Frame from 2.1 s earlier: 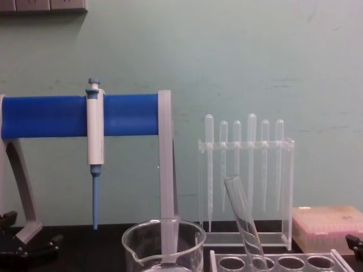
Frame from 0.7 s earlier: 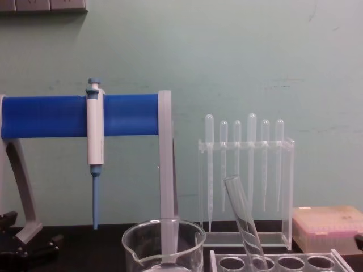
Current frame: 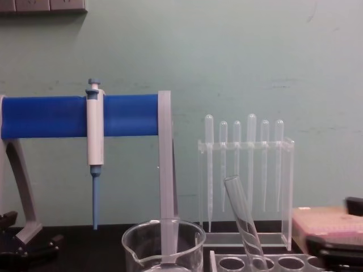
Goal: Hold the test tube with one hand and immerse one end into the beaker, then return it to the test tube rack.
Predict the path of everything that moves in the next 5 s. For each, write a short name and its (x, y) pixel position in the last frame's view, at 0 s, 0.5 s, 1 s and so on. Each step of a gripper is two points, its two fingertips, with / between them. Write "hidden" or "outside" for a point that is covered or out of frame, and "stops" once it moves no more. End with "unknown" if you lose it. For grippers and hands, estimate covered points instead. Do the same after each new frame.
glass test tube: (254, 248) (254, 248) (254, 248) (256, 240) (267, 204) (275, 167) stops
robot's right gripper: (313, 246)/(350, 206) (227, 240)/(263, 204) (215, 234)/(243, 207) (227, 227)/(238, 217) (248, 162)/(258, 157) (254, 136)/(265, 133) stops

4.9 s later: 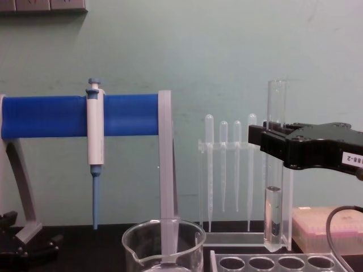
glass test tube: (275, 166) (275, 166) (275, 166) (269, 162) (237, 140) (176, 143) (166, 219) (166, 230) stops
robot's right gripper: (254, 135)/(265, 132) (254, 135)/(265, 132) (254, 135)/(265, 132) (254, 135)/(265, 132) (244, 121)/(254, 118) (158, 113)/(170, 110) (146, 188)/(157, 183) (147, 202)/(157, 197) stops

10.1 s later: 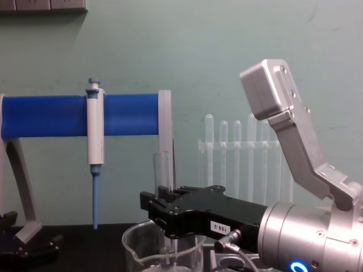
glass test tube: (165, 228) (165, 228) (165, 228) (165, 228) (165, 228) (165, 228) (165, 228) (165, 228) (165, 228) (165, 228) (165, 218)

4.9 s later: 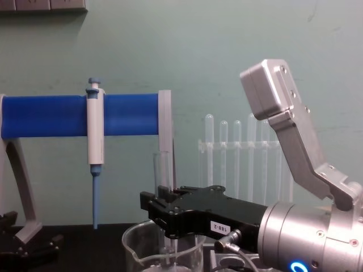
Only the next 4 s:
glass test tube: (165, 228) (166, 177) (239, 96) (264, 165) (259, 206) (254, 234) (254, 241) (255, 244) (255, 246)
robot's right gripper: (147, 200)/(157, 194) (147, 145)/(158, 141) (220, 65)/(232, 62) (251, 140)/(262, 136) (236, 175)/(246, 170) (230, 209)/(240, 203) (227, 225)/(248, 210) (302, 236)/(345, 209) outside

